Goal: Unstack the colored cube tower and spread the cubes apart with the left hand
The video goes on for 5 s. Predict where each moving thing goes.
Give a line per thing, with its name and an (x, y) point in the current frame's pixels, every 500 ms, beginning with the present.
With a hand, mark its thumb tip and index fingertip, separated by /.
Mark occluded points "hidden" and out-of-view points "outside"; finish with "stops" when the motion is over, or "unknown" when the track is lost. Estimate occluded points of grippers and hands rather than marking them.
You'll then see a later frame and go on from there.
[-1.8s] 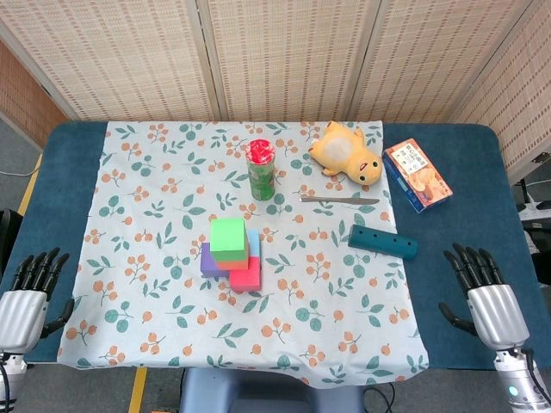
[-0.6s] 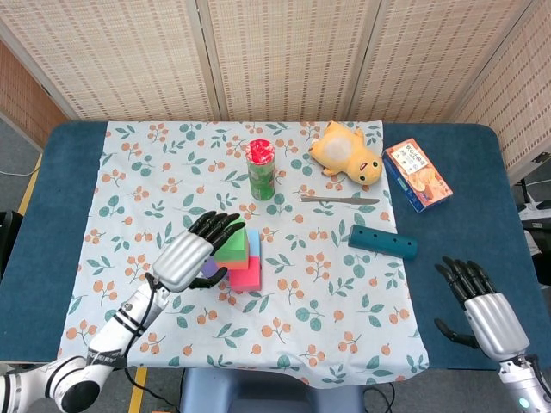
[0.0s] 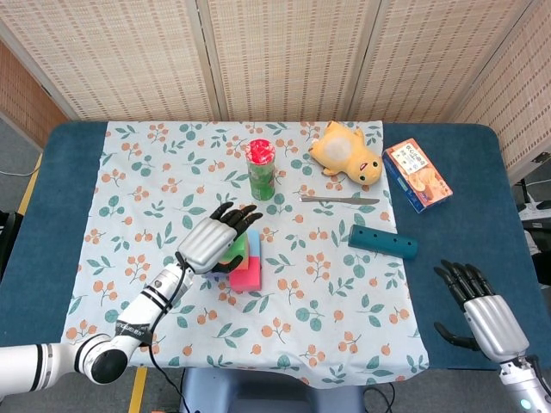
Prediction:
green cube: (228, 239) (231, 241) (165, 205) (143, 212) (159, 213) stops
orange cube: (232, 251) (232, 251) (232, 251) (232, 251) (232, 251) (232, 251) (232, 251) (232, 251) (232, 250) (182, 240) (145, 243)
left hand: (241, 257)/(262, 215) (244, 256)/(264, 213) (178, 213)/(185, 166) (156, 219)/(159, 177) (162, 230)/(168, 191) (175, 238)/(181, 195) (213, 284)/(233, 241) (231, 265)/(250, 225) (232, 263)/(249, 224) (184, 254)/(192, 214) (146, 256)/(152, 217)
right hand: (435, 324)/(435, 268) (436, 324)/(435, 269) (433, 329)/(430, 274) (429, 333)/(426, 277) (427, 335)/(424, 278) (428, 336)/(424, 279) (426, 338)/(422, 281) stops

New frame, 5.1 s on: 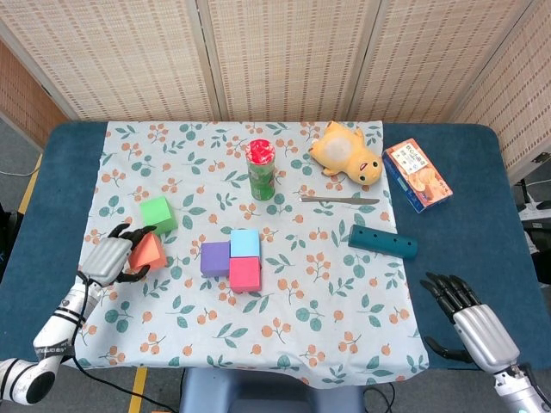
orange cube: (147, 253) (137, 249) stops
purple cube: (215, 260) (215, 260) (215, 260) (215, 260) (216, 258) (215, 259) (164, 291) (158, 290) stops
pink-red cube: (245, 274) (245, 274) (245, 274) (245, 274) (245, 274) (246, 274) (246, 274) (246, 274) (246, 274) (247, 274) (257, 278)
left hand: (148, 267)/(156, 228) (137, 267)/(142, 227) (165, 282)/(176, 241) (199, 279)/(214, 242) (209, 272)/(223, 235) (208, 274)/(220, 235) (157, 309)/(170, 268) (147, 309)/(160, 267) (163, 316)/(179, 273) (204, 320)/(225, 278) (229, 320)/(251, 279)

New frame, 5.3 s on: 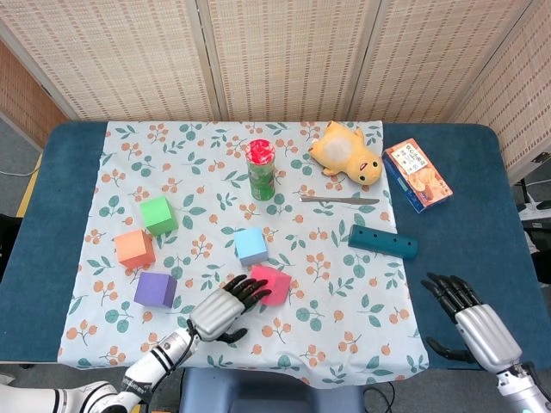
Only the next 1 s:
left hand: (246, 330)/(270, 292) (257, 351)/(288, 316) (252, 336)/(279, 298)

